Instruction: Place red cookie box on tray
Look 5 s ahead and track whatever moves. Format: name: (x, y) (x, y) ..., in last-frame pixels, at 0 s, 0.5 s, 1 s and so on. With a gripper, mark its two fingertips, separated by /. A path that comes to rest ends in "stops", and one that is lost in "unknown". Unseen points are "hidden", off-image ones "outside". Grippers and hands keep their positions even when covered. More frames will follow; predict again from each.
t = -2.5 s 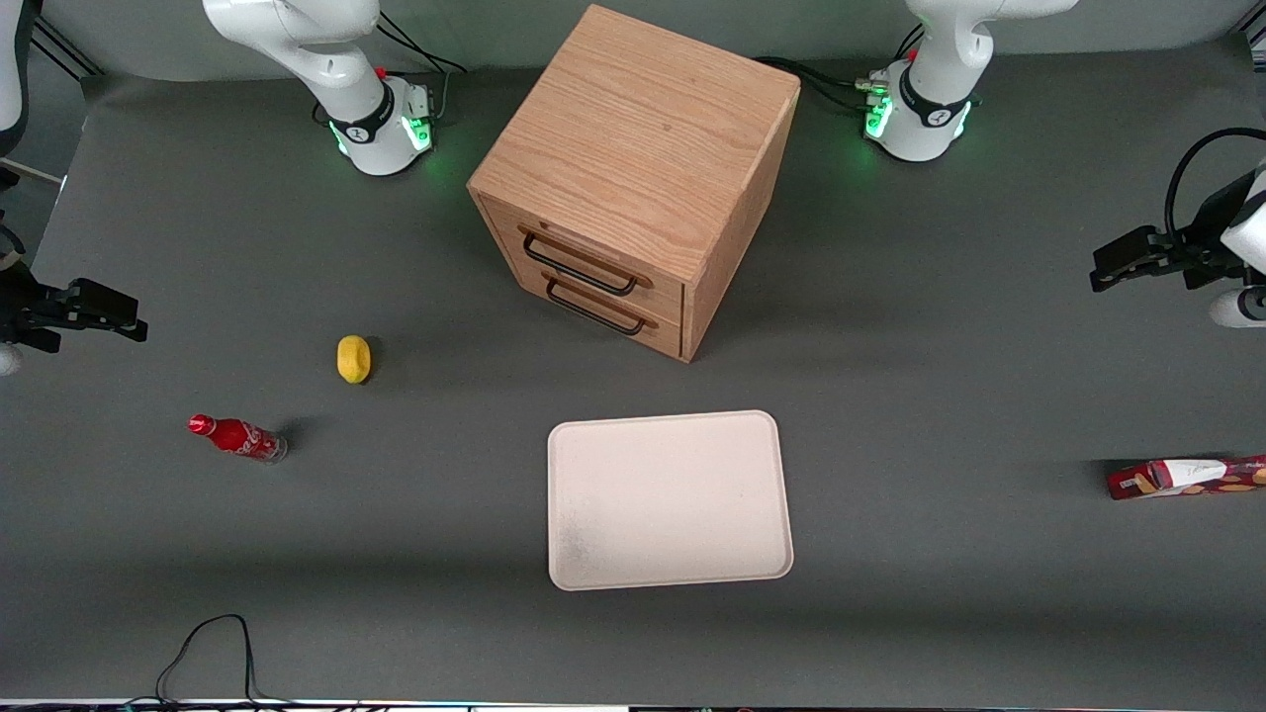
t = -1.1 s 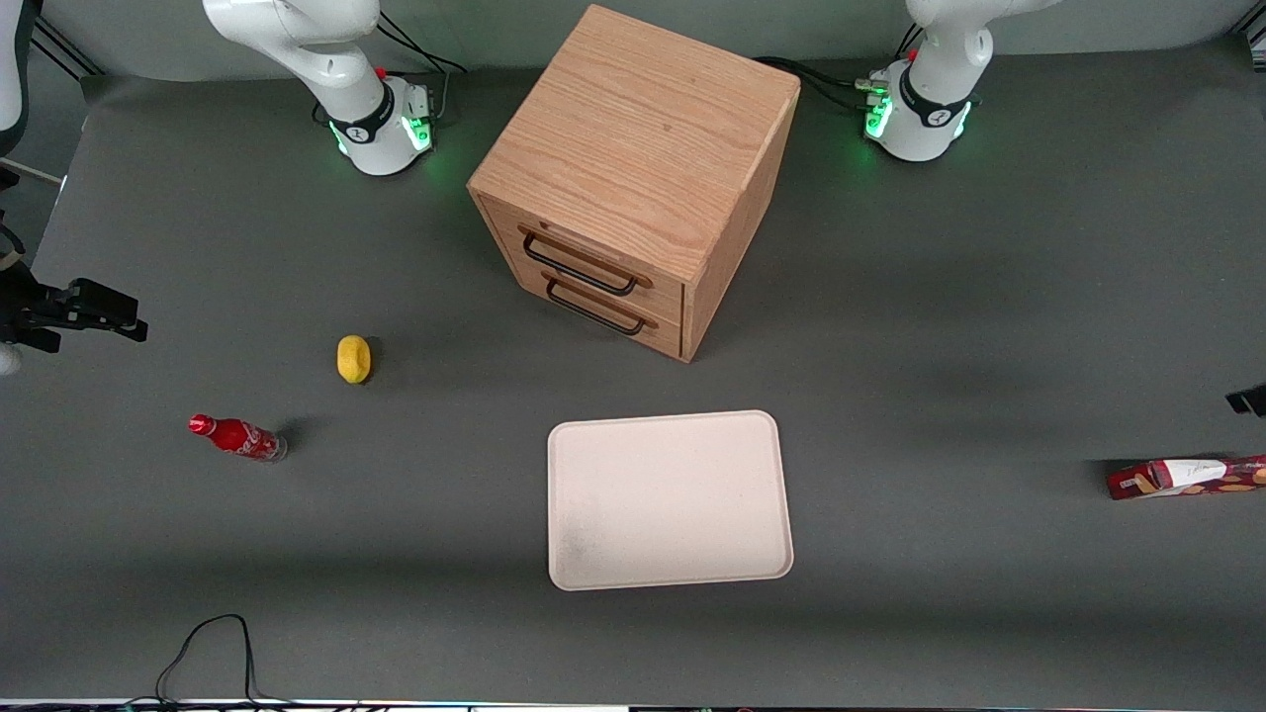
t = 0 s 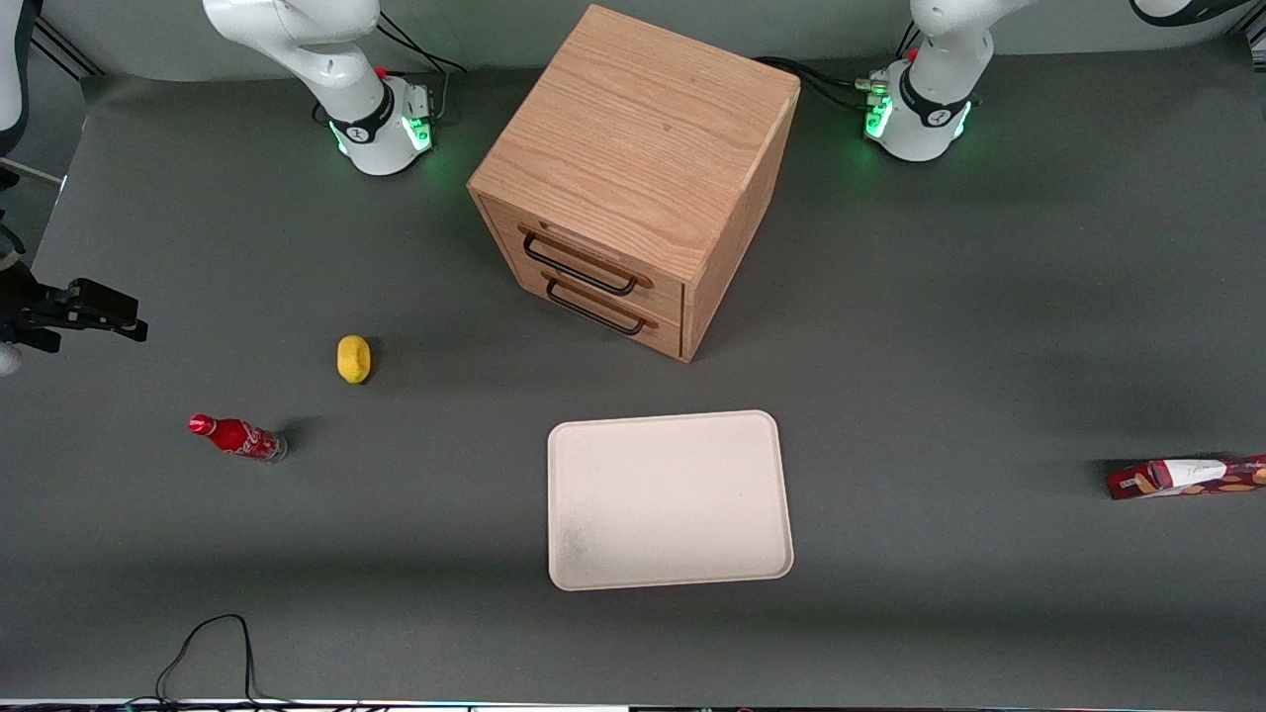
red cookie box: (1191, 477) (1191, 477) (1191, 477) (1191, 477) (1191, 480) (1191, 487) (1203, 474) (1237, 443) (1261, 409) (1237, 393) (1093, 410)
gripper: outside outside outside/(1240, 453) (1229, 514)/(1206, 456) (1221, 507)/(1205, 466) (1209, 488)/(1208, 485) (1223, 477)/(1222, 474) outside outside outside (1070, 411)/(1073, 409)

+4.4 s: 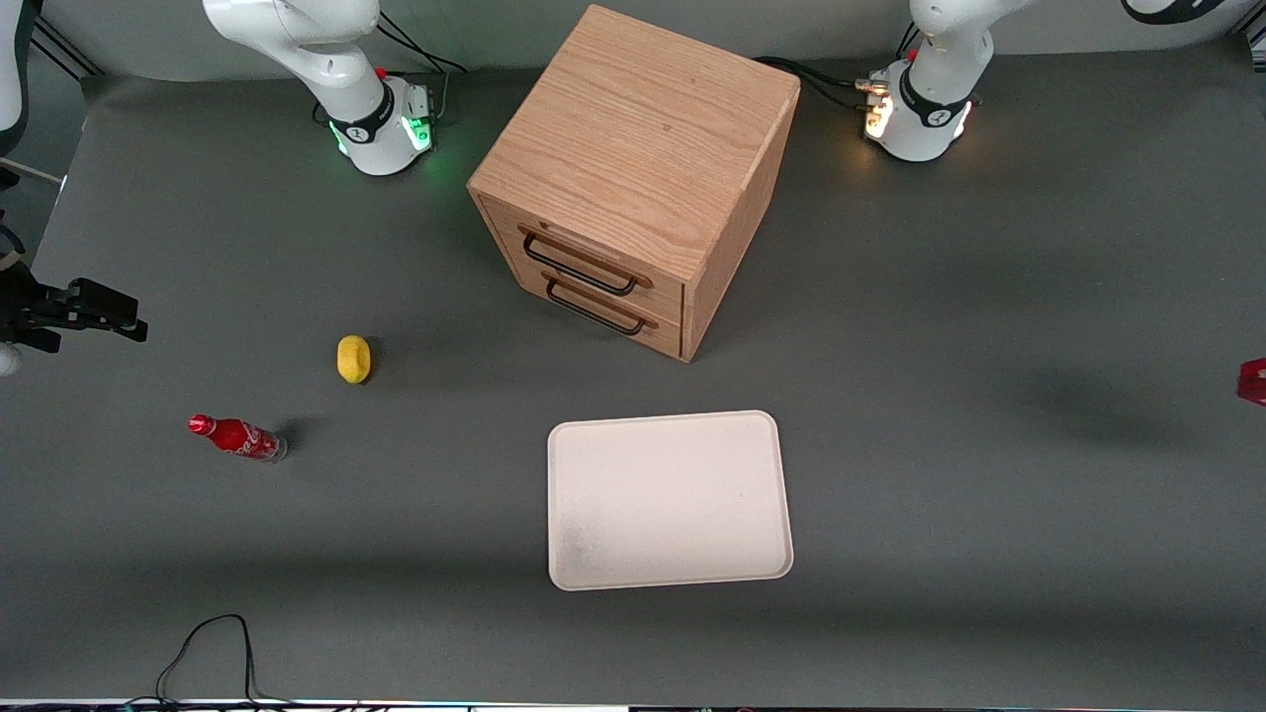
red cookie box: (1258, 384) (1142, 419) (917, 382) (818, 397) (781, 429) (769, 469) (765, 479) stops
gripper: outside (1138, 420)/(1140, 417) (912, 379)/(915, 378) (805, 397)/(808, 396) (775, 429)/(778, 429) (766, 469)/(768, 469) (763, 479)/(765, 478) (759, 484)/(761, 484) (741, 487)/(783, 482) (815, 436)/(884, 424) (969, 357)/(1051, 347)

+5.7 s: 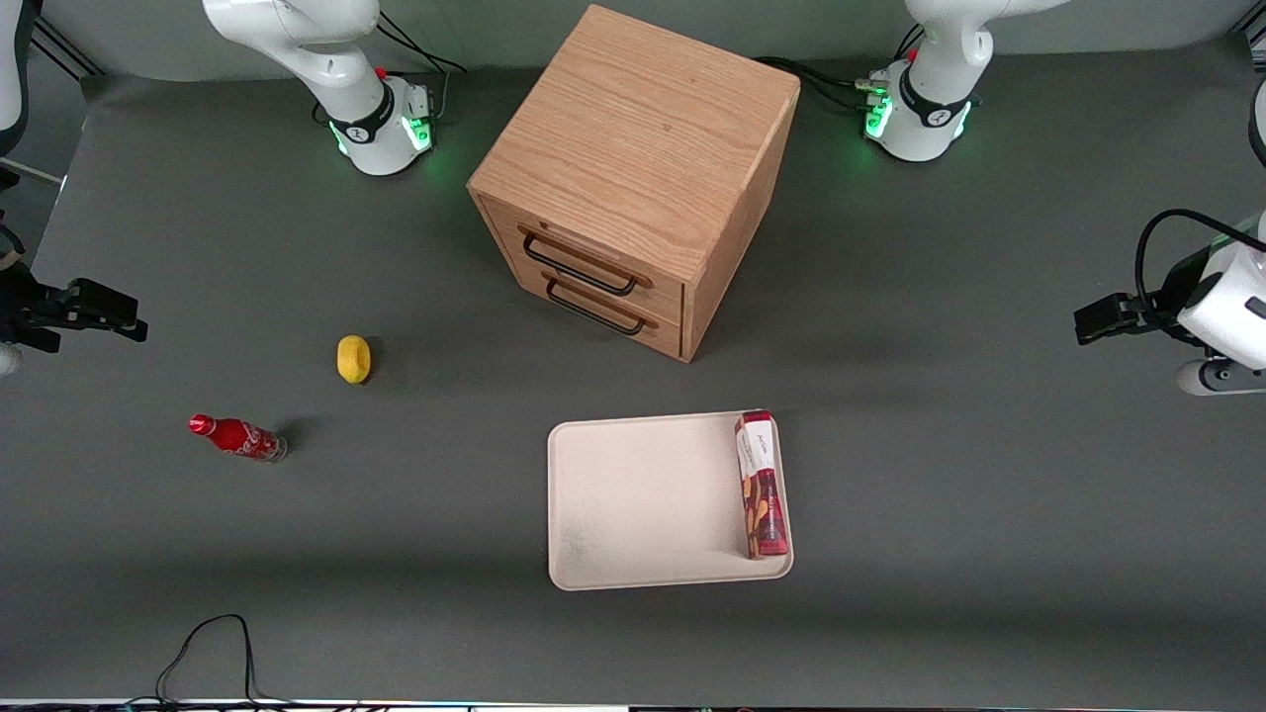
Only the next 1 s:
gripper: (1080, 338)/(1164, 331) (1086, 336)/(1172, 332) (1080, 305)/(1164, 302)

